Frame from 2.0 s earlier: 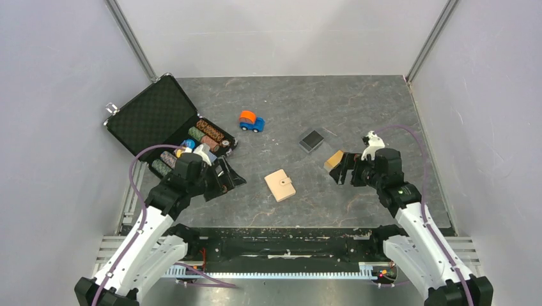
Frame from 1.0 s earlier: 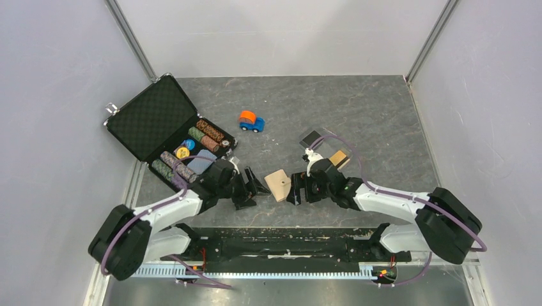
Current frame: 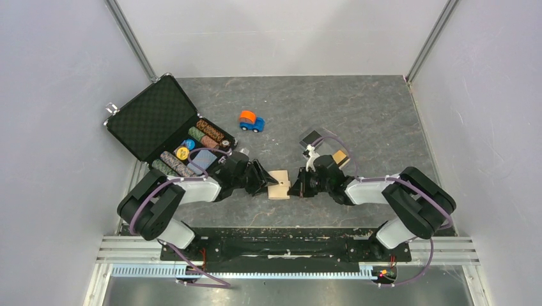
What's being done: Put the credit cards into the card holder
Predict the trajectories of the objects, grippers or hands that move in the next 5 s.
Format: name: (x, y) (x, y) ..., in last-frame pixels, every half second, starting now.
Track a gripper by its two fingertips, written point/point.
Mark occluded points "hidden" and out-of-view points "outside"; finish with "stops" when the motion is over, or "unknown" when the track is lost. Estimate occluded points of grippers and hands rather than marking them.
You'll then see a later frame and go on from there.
beige card holder: (279, 184) (279, 184) (279, 187) (280, 188) (279, 185) (263, 185) (255, 190) (256, 191) (260, 190) (265, 189) (267, 188)
robot's left gripper: (270, 188)/(277, 182) (272, 190)/(278, 185) (274, 191)/(278, 188) (277, 196)/(281, 193) (278, 193)/(279, 192) (263, 189)/(263, 189) (255, 201)/(256, 201) (254, 201)/(255, 201) (260, 198)/(261, 198) (265, 197)/(266, 197) (267, 198)/(267, 198)
robot's right gripper: (288, 192)/(288, 192) (288, 191)/(288, 191) (288, 195)/(291, 195) (288, 198)/(291, 198) (284, 197)/(293, 196) (279, 186)/(297, 179) (257, 191)/(273, 182) (263, 189)/(266, 188) (295, 195)/(307, 192) (281, 192)/(297, 186) (282, 192)/(291, 188)

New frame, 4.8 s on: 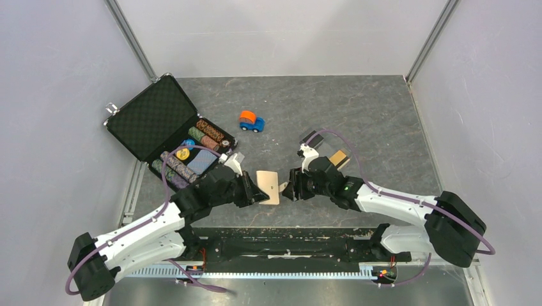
beige card holder: (268, 188) (267, 188) (267, 189) (267, 191) (269, 192) (271, 191) (273, 203) (275, 209) (277, 207) (270, 216) (273, 215)
robot's left gripper: (267, 197)/(268, 196) (266, 198)/(267, 198) (266, 199)/(267, 198) (266, 199)/(266, 198) (253, 198)/(269, 194) (246, 183)/(264, 192) (269, 184)/(279, 202) (270, 178)/(279, 200) (265, 180)/(270, 206) (265, 181)/(268, 209) (280, 182)/(279, 208)
robot's right gripper: (283, 192)/(293, 189) (279, 189)/(290, 185) (280, 188)/(286, 186) (279, 187)/(282, 186) (282, 181)/(282, 181) (283, 174)/(283, 174) (280, 190)/(280, 190) (280, 193)/(280, 193) stops

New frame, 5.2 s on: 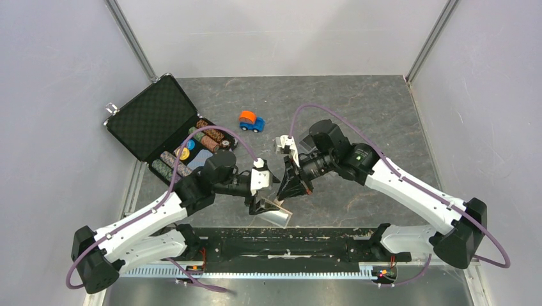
beige card holder: (275, 213) (278, 202) (269, 210) (271, 204) (275, 198) (279, 191) stops
robot's left gripper: (280, 183)/(280, 207) (278, 190)/(277, 207) (278, 198)/(278, 198) (279, 190)/(279, 190) (278, 179)/(284, 188) (241, 173)/(261, 178) (239, 193)/(261, 195) (241, 189)/(262, 191) (246, 188)/(267, 189) (251, 187)/(270, 189) (243, 186)/(264, 187)
robot's right gripper: (278, 196)/(278, 196) (278, 190)/(278, 190) (276, 193)/(278, 175) (283, 194)/(290, 176) (280, 187)/(280, 187) (284, 178)/(284, 178) stops

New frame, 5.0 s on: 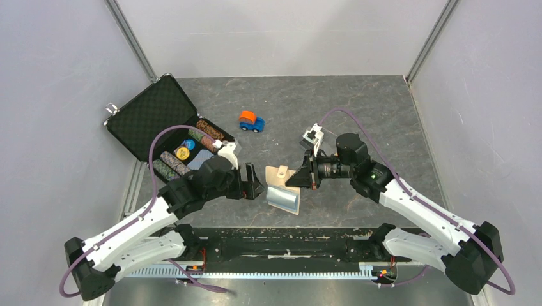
beige card holder: (283, 189) (284, 189) (284, 193) (283, 194) (281, 195) (277, 196) (273, 200) (270, 212) (274, 208) (287, 196) (311, 190)
robot's left gripper: (244, 186)/(264, 187) (250, 189)/(269, 191) (256, 187)/(274, 190) (266, 182)/(281, 186) (272, 183)/(279, 189) (277, 186)/(279, 188) (271, 189)/(271, 189) (274, 202)/(274, 202) (272, 202)/(275, 203) (262, 187)/(278, 190) (285, 171)/(304, 169)
robot's right gripper: (286, 182)/(286, 182) (288, 180)/(288, 180) (287, 184)/(287, 184) (287, 185)/(287, 185) (285, 186)/(285, 186) (283, 184)/(283, 183) (284, 185)/(292, 177) (283, 202)/(290, 189) (279, 201)/(279, 201) (294, 191)/(294, 191) (318, 188)/(318, 188)

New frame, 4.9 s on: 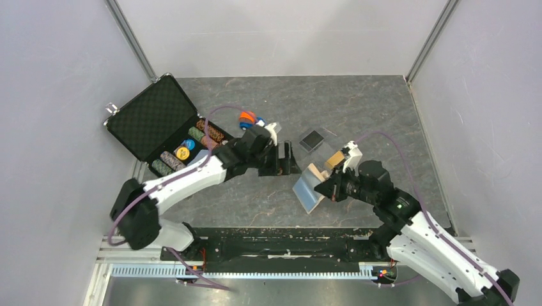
beige card holder: (309, 188) (327, 199) (329, 200) (331, 201) (332, 200) (332, 200) (332, 198) (330, 195) (328, 193) stops
black card stack in clear tray: (312, 140) hidden hidden hidden hidden hidden hidden hidden (300, 149) stops
gold card stack in clear tray: (337, 161) (337, 161) (337, 161) (337, 160) (338, 160) (339, 159) (329, 163) (311, 171) (294, 178) stops
robot's left gripper: (281, 173)/(300, 172) (310, 158)/(330, 155) (308, 163)/(324, 160) (298, 163)/(314, 160) (305, 159)/(321, 155) (309, 156)/(325, 152) (313, 153)/(321, 151) (304, 152)/(306, 151) (286, 154)/(287, 154) (268, 155)/(286, 157) (266, 181)/(283, 176)
robot's right gripper: (315, 187)/(315, 187) (331, 197)/(331, 197) (335, 201)/(335, 201) (335, 197)/(335, 197) (338, 197)/(338, 197) (338, 197)/(338, 197) (337, 197)/(337, 197) (336, 194)/(336, 194) (332, 191)/(332, 191) stops

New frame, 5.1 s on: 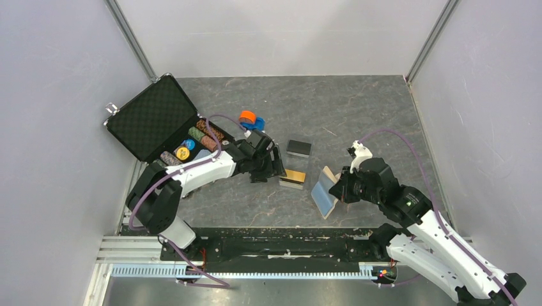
beige card holder: (326, 192) (324, 192) (314, 193) (315, 194) (314, 194) (313, 195) (314, 199) (315, 202) stops
black card stack in clear tray: (299, 149) (299, 149) (299, 149) (299, 149) (298, 149) (298, 149) (298, 153) (297, 156) (297, 157) stops
gold card stack in clear tray: (292, 178) (292, 178) (290, 178) (290, 178) (289, 178) (288, 178) (281, 178) (275, 179) (273, 179) (273, 179) (268, 176)
robot's left gripper: (268, 180)/(285, 175) (276, 177)/(282, 176) (264, 166)/(264, 166) (258, 161)/(276, 167) (264, 179)/(283, 177) (271, 178)/(277, 177) (261, 174)/(263, 174) (251, 165)/(272, 171) (251, 181)/(273, 178) (256, 186)/(271, 183) (259, 178)/(261, 178)
robot's right gripper: (330, 190)/(330, 190) (330, 190)/(330, 190) (318, 191)/(318, 191) (329, 190)/(329, 190) (331, 187)/(331, 187) (323, 190)/(323, 190) (326, 202)/(326, 202) (320, 196)/(333, 200) (328, 192)/(347, 195) (325, 191)/(344, 192) (320, 182)/(338, 181)

